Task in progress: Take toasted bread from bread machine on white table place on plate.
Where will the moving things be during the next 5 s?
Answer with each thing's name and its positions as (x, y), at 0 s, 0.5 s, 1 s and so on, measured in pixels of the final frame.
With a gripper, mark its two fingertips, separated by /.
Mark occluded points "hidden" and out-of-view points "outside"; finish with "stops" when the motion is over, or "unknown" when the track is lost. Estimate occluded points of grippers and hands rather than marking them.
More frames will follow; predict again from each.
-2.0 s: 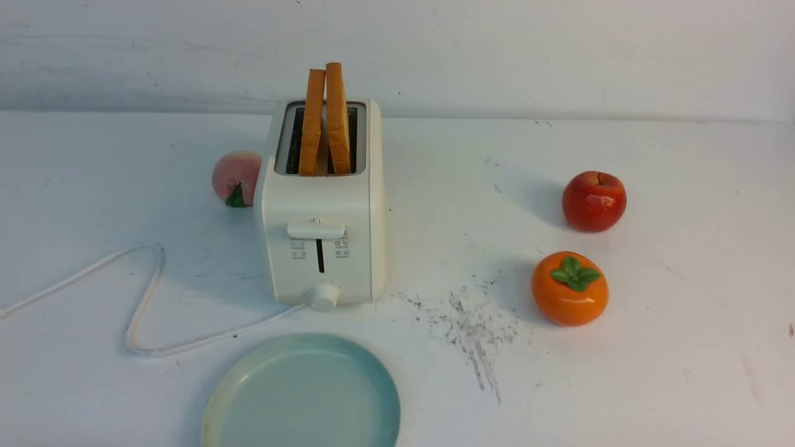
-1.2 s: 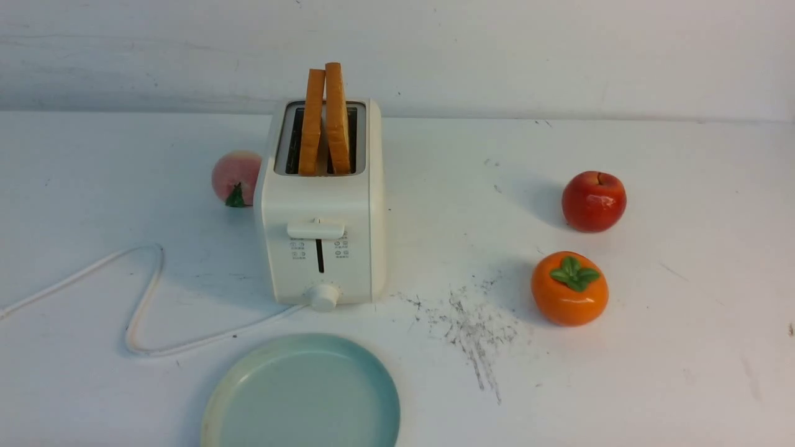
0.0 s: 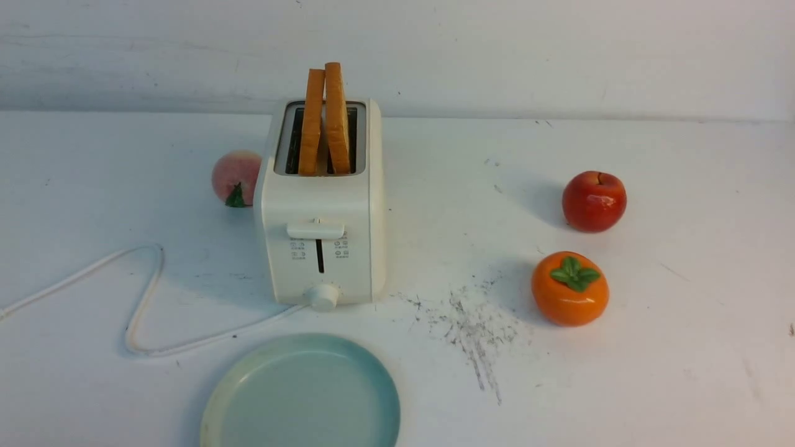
slice of toast: (312, 133) (312, 133) (312, 133) (312, 133) (312, 133) (304, 131) (261, 61) (243, 194) (304, 365) (318, 365) (325, 366)
robot's left gripper: outside outside (150, 228)/(150, 228) (274, 70)/(274, 70) (272, 72)/(322, 63) (289, 77)/(306, 75) outside (194, 70)/(201, 69) (305, 292)/(310, 292) (305, 297)/(311, 296) (308, 305)/(313, 304)
robot's right gripper: outside outside (769, 394)/(770, 394) (760, 387)/(762, 387) (755, 371)/(759, 372) (754, 370)/(759, 370) (754, 370)/(760, 370) (753, 370)/(761, 371) (750, 371)/(759, 372) (746, 374)/(756, 375) (739, 370)/(749, 372)

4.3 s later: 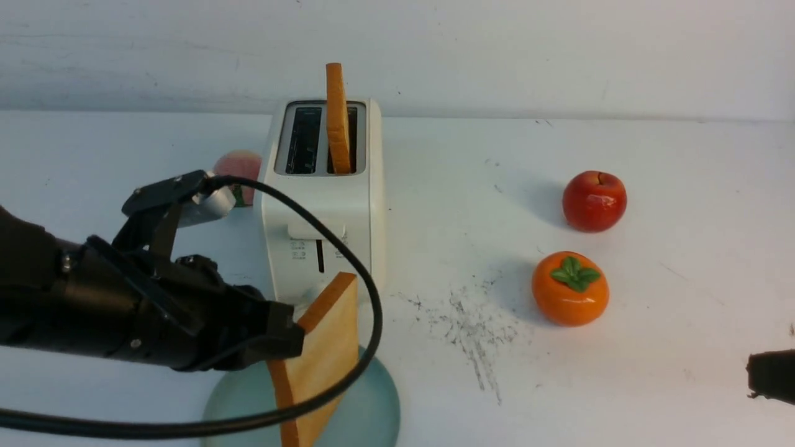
slice of toast: (316, 365) (322, 365) (329, 366) (335, 366) (300, 382) (293, 385) stops
slice of toast: (338, 128) (338, 128) (338, 128) (338, 128) (338, 128) (338, 128) (338, 128) (343, 121) (350, 112) (368, 90) (338, 241)
light blue plate: (301, 411) (306, 406) (311, 401) (316, 396) stops
robot's left gripper: (295, 304)/(300, 304) (311, 309)/(316, 307) (316, 330)/(321, 328) (307, 338)/(322, 335) (239, 331)/(267, 330) (141, 332)/(145, 331) outside outside outside outside outside
robot's right gripper: (747, 371)/(757, 372) (740, 371)/(750, 372) (739, 371)/(749, 372) (738, 372)/(749, 373) (738, 373)/(749, 375) (700, 313)/(707, 314) (504, 224)/(512, 223) (340, 113)/(400, 100) (325, 134)/(355, 126) (376, 41)/(390, 38) (326, 223)/(337, 217)

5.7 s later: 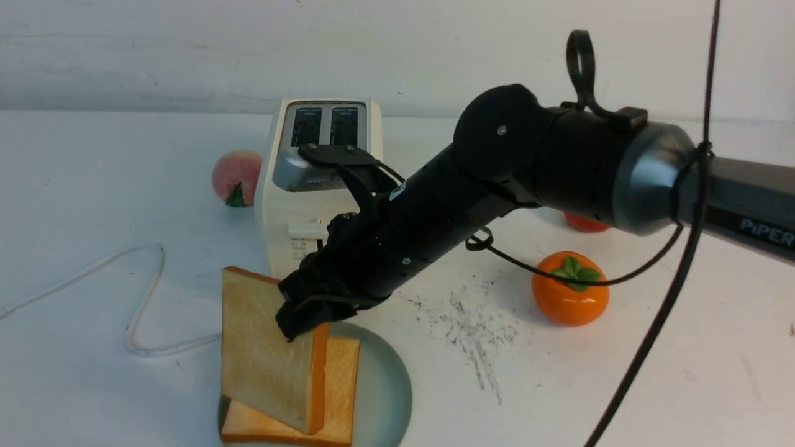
slice of toast: (273, 350) (298, 363) (316, 364) (320, 370) stops
robot's right gripper: (283, 324)/(293, 320) (294, 356)/(320, 341) (330, 335)/(359, 306) (395, 203)/(407, 194) (620, 79)/(621, 78) (792, 305)/(793, 304) outside outside stops

